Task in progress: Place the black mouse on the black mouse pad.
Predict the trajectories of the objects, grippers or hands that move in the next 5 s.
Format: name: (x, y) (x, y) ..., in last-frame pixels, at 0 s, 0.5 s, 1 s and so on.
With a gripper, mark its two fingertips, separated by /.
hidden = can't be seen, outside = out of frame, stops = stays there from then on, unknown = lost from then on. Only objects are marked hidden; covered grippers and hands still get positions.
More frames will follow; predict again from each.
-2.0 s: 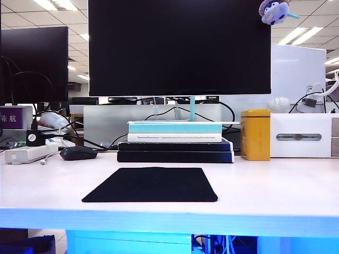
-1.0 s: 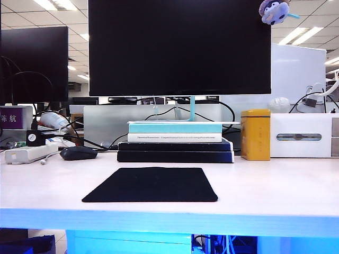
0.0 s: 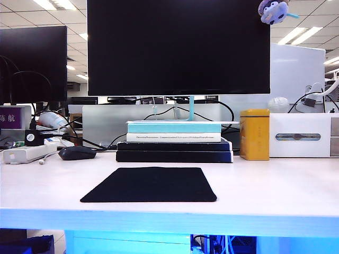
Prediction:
robot's left gripper: outside outside (29, 46)/(30, 46) (50, 38)/(50, 38) (59, 66)/(60, 65) (68, 97)/(69, 97) (77, 114)/(77, 114) (79, 133)/(80, 133) (71, 129)/(83, 128) (65, 134)/(88, 136) (66, 129)/(84, 138)
robot's right gripper: outside (234, 10)/(234, 10) outside outside outside (193, 21)/(193, 21) (189, 17)/(189, 17) (189, 17)/(189, 17) (189, 19)/(189, 19) (190, 23)/(190, 23) (190, 23)/(190, 23)

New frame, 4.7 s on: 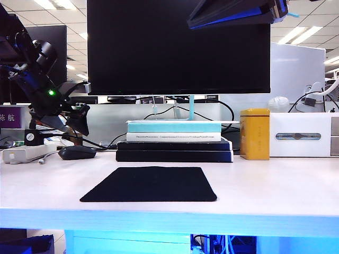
robot's left gripper: (66, 131)/(87, 136) (69, 134)/(86, 142) (70, 125)/(83, 135) (73, 136)/(84, 144) (72, 145)/(83, 154) (71, 146)/(83, 157) (73, 143)/(85, 153) (74, 149)/(86, 158) (73, 149)/(86, 158) (79, 147)/(94, 156) (79, 151)/(94, 159)
robot's right gripper: (190, 23)/(190, 23) (190, 23)/(190, 23) (190, 24)/(190, 24) (190, 24)/(190, 24) (190, 24)/(190, 24) (188, 22)/(188, 22) (187, 20)/(187, 20) (186, 18)/(186, 18) stops

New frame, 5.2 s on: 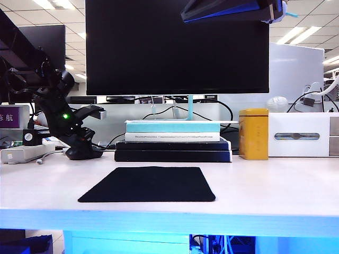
black computer mouse: (84, 153) (85, 150) (86, 142) (92, 120) (96, 105) (96, 82) (85, 36) (73, 29) (51, 19) (31, 22) (18, 34)
robot's left gripper: (81, 151)/(91, 158) (81, 151)/(92, 157) (82, 142)/(93, 147) (89, 123)/(101, 124) (94, 101)/(107, 100) (91, 85)/(104, 83) (86, 51)/(100, 48) (68, 19)/(86, 16) (45, 26)/(65, 22) (24, 22)/(46, 16) (3, 48)/(27, 37)
robot's right gripper: (184, 16)/(184, 16) (184, 16)/(184, 16) (184, 16)/(184, 16) (184, 16)/(184, 16) (185, 18)/(185, 18) (195, 22)/(195, 22) outside outside outside outside outside

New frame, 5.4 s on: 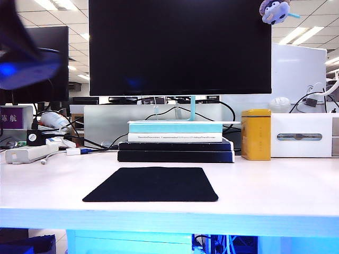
black computer mouse: (26, 69) (108, 104) (128, 131) (140, 143) (149, 154) (158, 167) (160, 167) (160, 172) (158, 173) (155, 172) (155, 172)
robot's left gripper: (20, 77)/(43, 65) (102, 108)/(125, 99) (120, 139)/(143, 132) (133, 150)/(155, 143) (140, 162)/(162, 156) (148, 172)/(171, 167) (149, 174)/(171, 170) (141, 180)/(171, 177) (141, 179)/(173, 175) (127, 114)/(160, 108) (129, 99)/(138, 98)
robot's right gripper: outside outside (322, 8)/(322, 8) (263, 36)/(263, 36) (233, 33)/(233, 33) (225, 29)/(225, 29) stops

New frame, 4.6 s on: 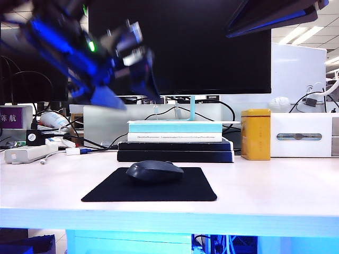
robot's left gripper: (126, 109)/(159, 102) (130, 99)/(137, 98) (112, 66)/(113, 66) (43, 5)/(43, 5) outside outside outside outside outside outside outside
robot's right gripper: (226, 31)/(226, 31) (225, 29)/(225, 29) (229, 13)/(229, 13) outside outside outside outside outside outside outside outside

